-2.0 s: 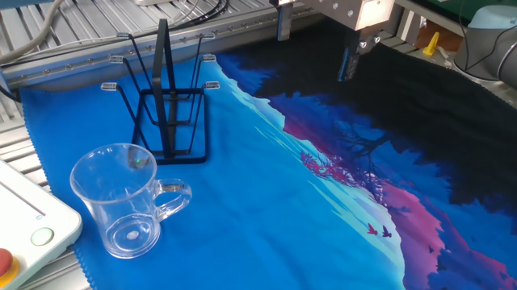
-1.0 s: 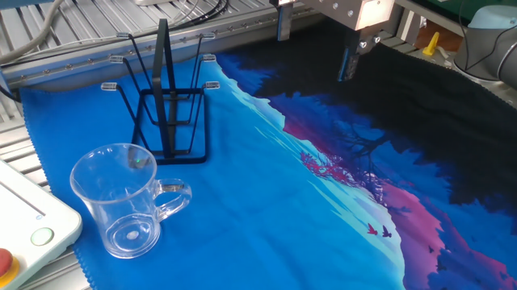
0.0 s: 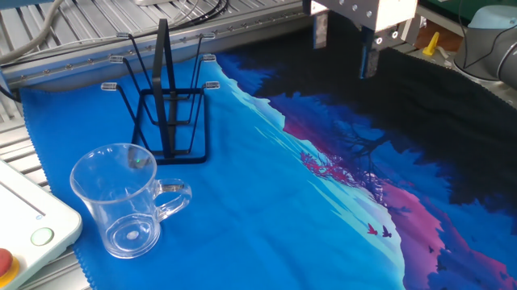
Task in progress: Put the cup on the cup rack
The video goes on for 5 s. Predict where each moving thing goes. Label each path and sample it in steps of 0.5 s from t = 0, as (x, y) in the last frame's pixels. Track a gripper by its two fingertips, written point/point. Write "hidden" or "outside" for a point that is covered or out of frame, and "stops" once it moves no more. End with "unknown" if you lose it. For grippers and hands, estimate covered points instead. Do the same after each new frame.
robot gripper: (319, 48)/(367, 77) (320, 51)/(354, 73) (321, 58)/(335, 68) (319, 64)/(325, 66) (315, 64)/(321, 66) (310, 66)/(315, 68) (290, 69)/(295, 71) (259, 69)/(265, 72) (240, 68)/(246, 72) (243, 66)/(249, 69) (240, 63)/(246, 66)

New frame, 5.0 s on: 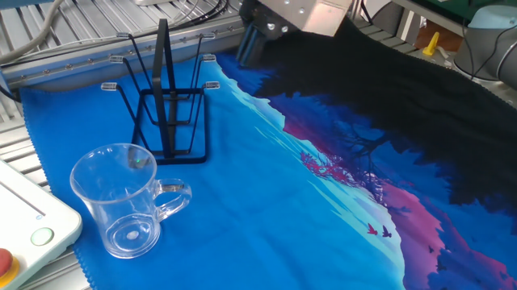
robot gripper: (240, 63)/(246, 66) (221, 59)/(228, 62) (221, 61)/(228, 64) (230, 79)/(237, 83) (213, 130)/(225, 140) (194, 154)/(214, 175) (168, 156)/(195, 184) (160, 166)/(185, 197) (154, 172)/(177, 208) (155, 181)/(171, 213) (157, 182)/(170, 211)

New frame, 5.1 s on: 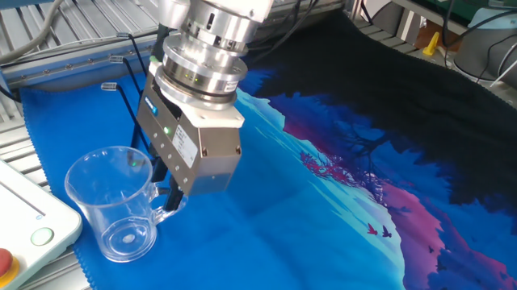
clear plastic cup with handle: (120, 205) (118, 202) (124, 200) (145, 190) (176, 177) (207, 164) (218, 158) (213, 155) (210, 157) (208, 159) (202, 164)
robot gripper: (157, 181)/(170, 210) (161, 186)/(166, 198) (166, 183)/(171, 194) (184, 174)/(189, 184) (211, 161)/(216, 170) (238, 147)/(244, 155) (249, 143)/(254, 150) (243, 135)/(249, 143) (238, 136)/(244, 142) (236, 138)/(242, 144) (231, 142)/(237, 148)

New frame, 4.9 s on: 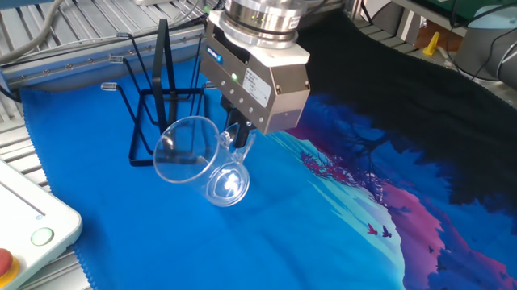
clear plastic cup with handle: (204, 163) (195, 168) (174, 174) (168, 174) (185, 164) (221, 152) (236, 148) (235, 151) stops
robot gripper: (233, 141)/(238, 147) (224, 146)/(229, 152) (206, 153)/(212, 160) (200, 154)/(206, 160) (215, 144)/(221, 150) (248, 131)/(254, 137) (265, 130)/(271, 136) (264, 135)/(270, 141) (262, 135)/(272, 146) (257, 131)/(278, 151) (267, 127)/(288, 150)

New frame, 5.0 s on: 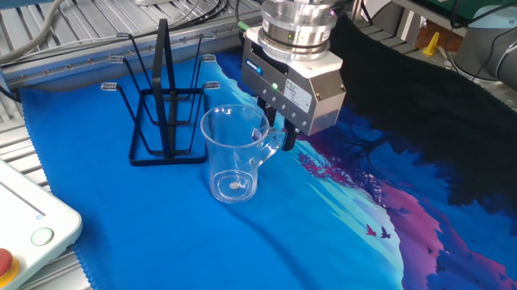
clear plastic cup with handle: (237, 153) (237, 153) (232, 155) (225, 158) (226, 156) (229, 157) (234, 155) stops
robot gripper: (267, 127)/(288, 150) (265, 129)/(285, 152) (257, 134)/(279, 156) (246, 141)/(269, 162) (246, 140)/(269, 160) (247, 139)/(272, 158) (257, 126)/(282, 143) (269, 107)/(296, 122) (273, 102)/(298, 116) (270, 102)/(294, 117) (267, 101)/(292, 115)

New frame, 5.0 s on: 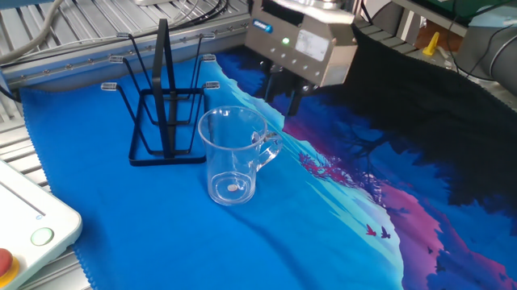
robot gripper: (267, 101)/(292, 115) (290, 87)/(314, 99) (304, 84)/(327, 97) (306, 93)/(329, 106) (310, 98)/(332, 112) (314, 97)/(336, 111) (321, 92)/(340, 106) (323, 90)/(341, 104) (321, 93)/(339, 107) (316, 97)/(340, 113) (309, 101)/(342, 119)

